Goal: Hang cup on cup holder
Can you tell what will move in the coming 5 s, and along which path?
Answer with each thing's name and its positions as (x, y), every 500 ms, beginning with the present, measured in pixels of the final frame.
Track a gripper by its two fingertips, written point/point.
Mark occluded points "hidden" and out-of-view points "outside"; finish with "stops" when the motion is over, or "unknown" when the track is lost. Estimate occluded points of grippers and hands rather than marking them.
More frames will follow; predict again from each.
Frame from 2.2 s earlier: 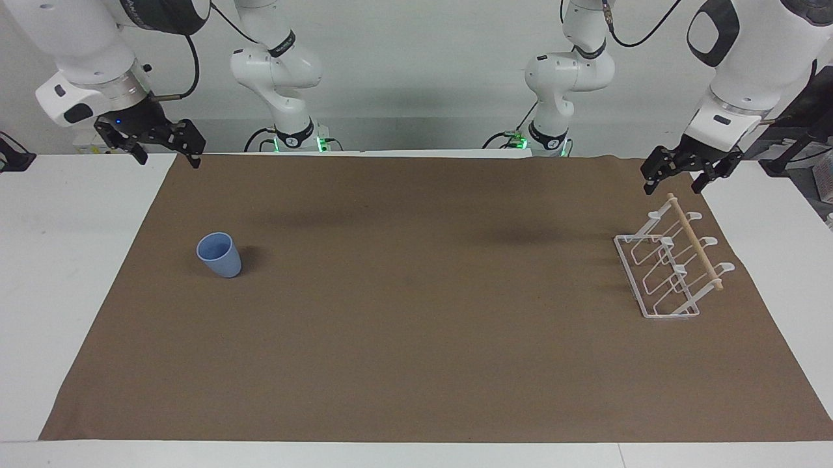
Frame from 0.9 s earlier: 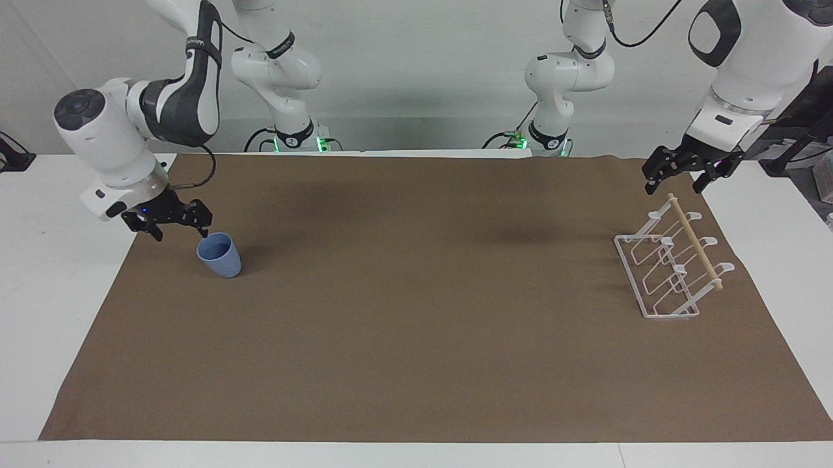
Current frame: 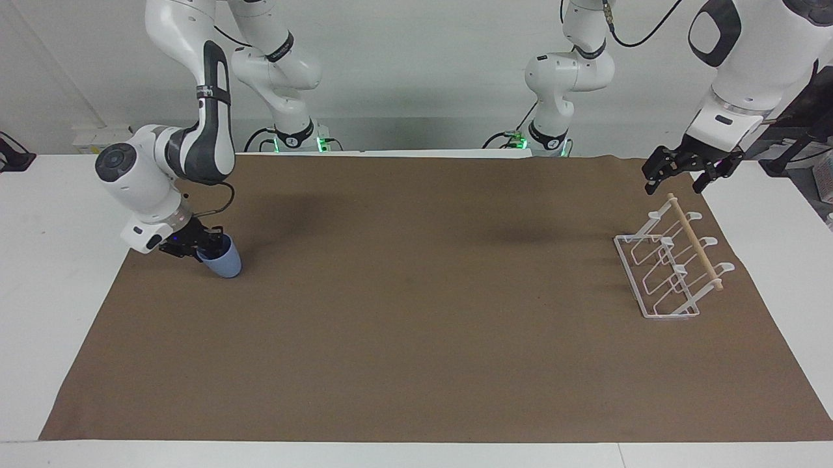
blue cup: (219, 255) (220, 242) (273, 211) (371, 208) (447, 209) (455, 209) (459, 208) (459, 208) (460, 208) (509, 218) (598, 234)
robot's left gripper: (651, 190)/(695, 188) (651, 190)/(695, 188) (650, 189)/(694, 187) (644, 186)/(687, 182) (597, 190)/(625, 178) (502, 210)/(508, 187) (471, 232)/(472, 205) (458, 230)/(458, 206) (460, 230)/(459, 206) (507, 244)/(505, 218) (600, 253)/(600, 225)
robot's right gripper: (203, 259)/(218, 255) (205, 249)/(207, 248) (261, 219)/(262, 218) (380, 213)/(381, 213) (443, 208)/(444, 208) (449, 208)/(450, 208) (453, 207)/(454, 207) (453, 207)/(453, 208) (448, 207)/(455, 208) (351, 216)/(371, 218) (237, 206)/(274, 212)

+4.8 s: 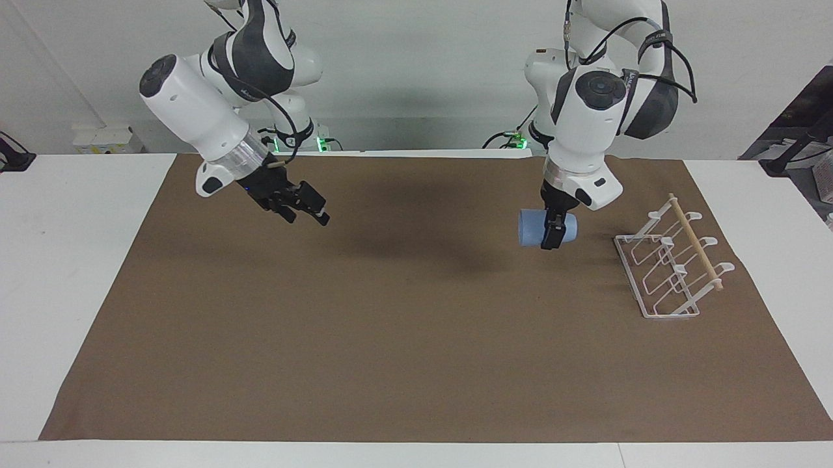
blue cup: (547, 227) (656, 242) (711, 255) (708, 263) (707, 262) (712, 259) (709, 259) (698, 266) (677, 277) (664, 278) (664, 279)
robot's left gripper: (548, 247)/(548, 221) (668, 259)/(666, 230) (729, 275)/(727, 242) (712, 285)/(710, 253) (712, 283)/(710, 251) (727, 278)/(724, 245) (716, 279)/(714, 246) (703, 284)/(701, 253) (696, 293)/(694, 258) (709, 287)/(706, 248) (706, 257)/(718, 216)
robot's right gripper: (295, 220)/(326, 222) (177, 182)/(220, 189) (157, 155)/(205, 163) stops

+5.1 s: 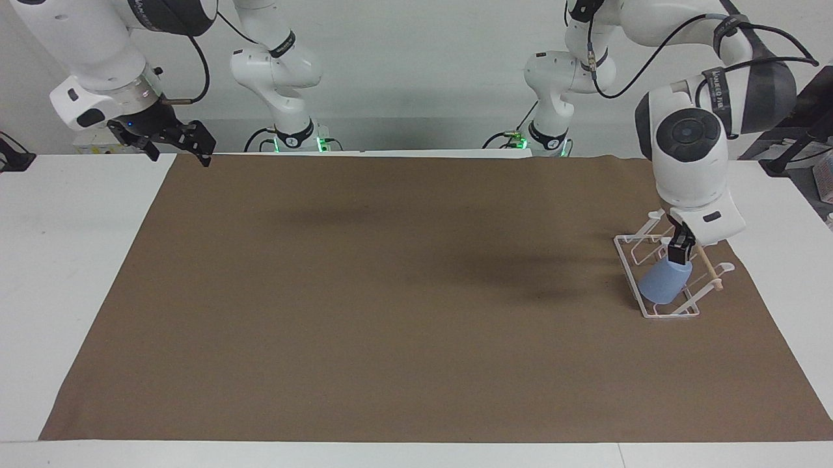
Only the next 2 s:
robot's left gripper: (689, 255)/(704, 216) (660, 235)/(685, 208) (647, 201)/(690, 196) (652, 187)/(696, 183) (643, 186)/(686, 183)

